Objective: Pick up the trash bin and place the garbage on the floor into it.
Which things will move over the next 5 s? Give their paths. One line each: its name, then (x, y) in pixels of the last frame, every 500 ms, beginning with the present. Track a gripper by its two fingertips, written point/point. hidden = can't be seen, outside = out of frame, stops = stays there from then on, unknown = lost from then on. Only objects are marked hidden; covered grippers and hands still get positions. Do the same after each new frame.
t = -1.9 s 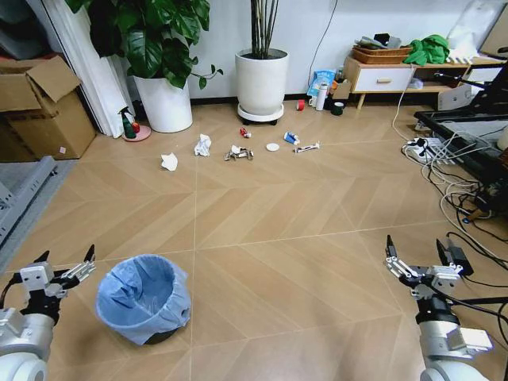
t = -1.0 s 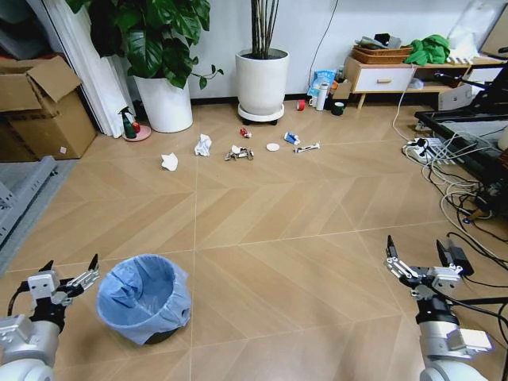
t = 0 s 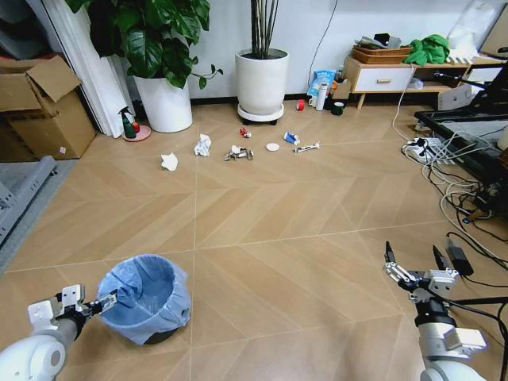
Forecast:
trash bin with blue liner: (144, 299) (144, 299) (140, 297) (133, 277) (125, 258) stops
pale blue face mask: (169, 162) (169, 162) (169, 162) (169, 163) (168, 164) (177, 172) (185, 180) (194, 188) (206, 203) (217, 221) (230, 245)
crumpled white paper: (202, 145) (202, 145) (202, 145) (202, 146) (202, 148) (211, 155) (221, 162) (230, 169) (243, 181) (256, 197) (271, 217)
torn brown and white paper scrap: (239, 154) (239, 154) (239, 154) (239, 155) (239, 156) (250, 163) (261, 171) (272, 179) (288, 192) (305, 208) (325, 229)
robot's left gripper: (84, 301)/(115, 292) (97, 296)/(109, 292) (100, 288)/(100, 288) (72, 258)/(73, 258) (80, 257)/(80, 257) (84, 260)/(84, 260) stops
robot's right gripper: (430, 247)/(390, 244) (441, 242)/(399, 238) (438, 246)/(398, 242) (422, 255)/(384, 254) (408, 256)/(372, 256) (411, 255)/(375, 255) (413, 254)/(376, 254) (415, 254)/(378, 254) stops

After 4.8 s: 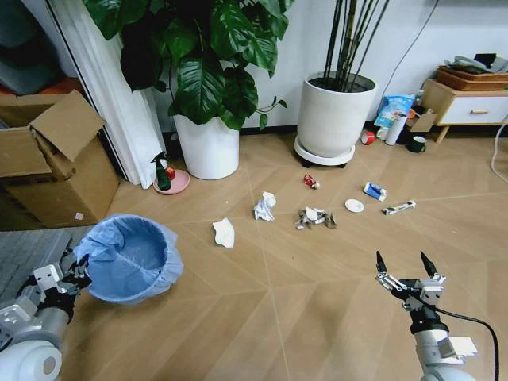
trash bin with blue liner: (129, 259) (129, 259) (129, 259) (130, 261) (127, 266) (126, 271) (127, 272) (126, 272) (122, 271) stops
pale blue face mask: (224, 233) (238, 263) (256, 300) (260, 312) stops
crumpled white paper: (264, 206) (282, 232) (302, 262) (308, 273) stops
torn brown and white paper scrap: (316, 218) (340, 245) (367, 277) (376, 288) stops
robot's left gripper: (85, 258)/(85, 258) (85, 258)/(85, 258) (85, 258)/(85, 258) (86, 259)/(86, 259) (81, 265)/(82, 265) (82, 268)/(82, 268) (83, 269)/(83, 269) (81, 271)/(81, 271) (78, 269)/(79, 269) stops
robot's right gripper: (418, 253)/(380, 254) (417, 252)/(380, 253) (416, 252)/(379, 253) (405, 253)/(369, 254) (314, 268)/(288, 269) (292, 284)/(267, 293) (278, 282)/(258, 297) (270, 307)/(250, 322) (270, 315)/(250, 329) (264, 309)/(244, 323) (251, 306)/(235, 318)

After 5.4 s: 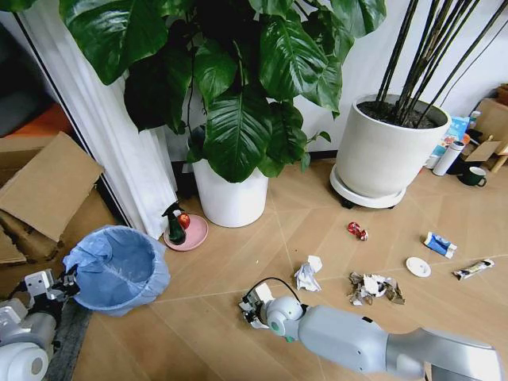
trash bin with blue liner: (118, 270) (123, 270) (133, 270) (150, 264) (155, 268) (159, 265) (161, 263) (155, 263) (149, 263) stops
pale blue face mask: (259, 311) (260, 289) (261, 256) (242, 208) (190, 225) (162, 233) (156, 252) (168, 273) (163, 272) stops
robot's left gripper: (74, 268)/(74, 268) (74, 268)/(74, 268) (90, 265)/(90, 265) (110, 256)/(110, 256) (116, 258)/(116, 258) (118, 256)/(118, 256) (120, 254)/(120, 254) (116, 252)/(116, 252) (106, 255)/(106, 255) stops
robot's right gripper: (250, 308)/(243, 313) (249, 308)/(249, 308) (250, 255)/(250, 255) (237, 206)/(237, 206) (193, 224)/(193, 224) (139, 237)/(139, 237) (149, 239)/(147, 247) (159, 214)/(149, 235) (268, 221)/(247, 228) (341, 249)/(316, 253) (330, 262)/(307, 261)

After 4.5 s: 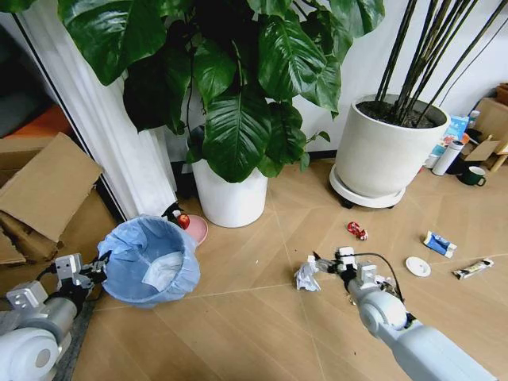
crumpled white paper: (308, 274) (308, 274) (308, 274) (310, 274) hidden hidden (230, 225) (164, 230) (151, 245) (156, 257) (161, 268)
robot's right gripper: (341, 249)/(316, 253) (330, 262)/(307, 261) (316, 263)/(294, 262) (308, 264)/(296, 263) (317, 264)/(316, 264) (316, 245)/(316, 245) (236, 224)/(236, 225) (153, 226)/(153, 226) (162, 235)/(160, 243) (182, 230)/(177, 251) (234, 226)/(224, 244)

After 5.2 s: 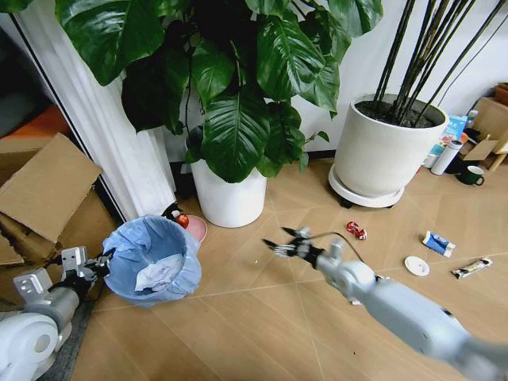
trash bin with blue liner: (152, 260) (152, 260) (152, 259) (151, 258) (151, 258) (151, 258) (152, 260) (156, 263) (173, 270) (179, 275) (180, 274)
pale blue face mask: (158, 273) (158, 272) (157, 271) (157, 271) (156, 270) (157, 271) (158, 272) (161, 276) (175, 283) (179, 287) (181, 287)
crumpled white paper: (163, 273) (163, 272) (163, 271) (162, 271) (162, 270) (162, 271) (164, 272) (167, 275) (183, 283) (187, 287) (188, 287)
torn brown and white paper scrap: (376, 289) (376, 289) (376, 289) (375, 289) (372, 289) (368, 285) (365, 277) (321, 248) (243, 221) (199, 226) (188, 242)
robot's left gripper: (112, 251)/(112, 251) (111, 249)/(111, 249) (111, 249)/(112, 249) (111, 249)/(111, 249) (110, 248)/(111, 248) (110, 249)/(110, 249) (112, 250)/(112, 250) (115, 252)/(116, 252) (134, 258)/(134, 258) (141, 259)/(141, 259) (143, 259)/(143, 259)
robot's right gripper: (278, 228)/(263, 239) (360, 251)/(337, 252) (383, 286)/(359, 282) (386, 288)/(361, 282) (376, 286)/(355, 280) (363, 280)/(356, 278) (363, 275)/(363, 275) (320, 246)/(320, 246) (238, 222)/(238, 223) (196, 231)/(196, 231) (178, 257)/(178, 257)

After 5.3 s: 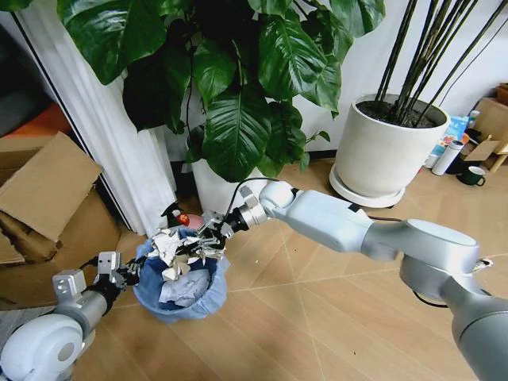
trash bin with blue liner: (181, 274) (178, 274) (174, 273) (168, 269) stops
pale blue face mask: (182, 287) (180, 287) (176, 286) (171, 283) stops
crumpled white paper: (189, 287) (185, 287) (180, 286) (174, 282) stops
torn brown and white paper scrap: (182, 251) (184, 262) (187, 268) (190, 255) (188, 263) (179, 272) stops
robot's left gripper: (144, 258)/(144, 258) (144, 259)/(144, 259) (136, 256)/(136, 256) (129, 255)/(129, 255) (132, 256)/(132, 256) (129, 257)/(129, 257) (123, 256)/(123, 256) (123, 260)/(123, 260) stops
robot's right gripper: (181, 254)/(181, 254) (177, 246)/(180, 257) (182, 216)/(187, 243) (220, 197)/(213, 218) (168, 203)/(163, 228) (229, 193)/(216, 207) (324, 217)/(306, 221) (374, 244)/(353, 244) (373, 250)/(352, 250) (372, 251)/(351, 251) (370, 251)/(349, 253)

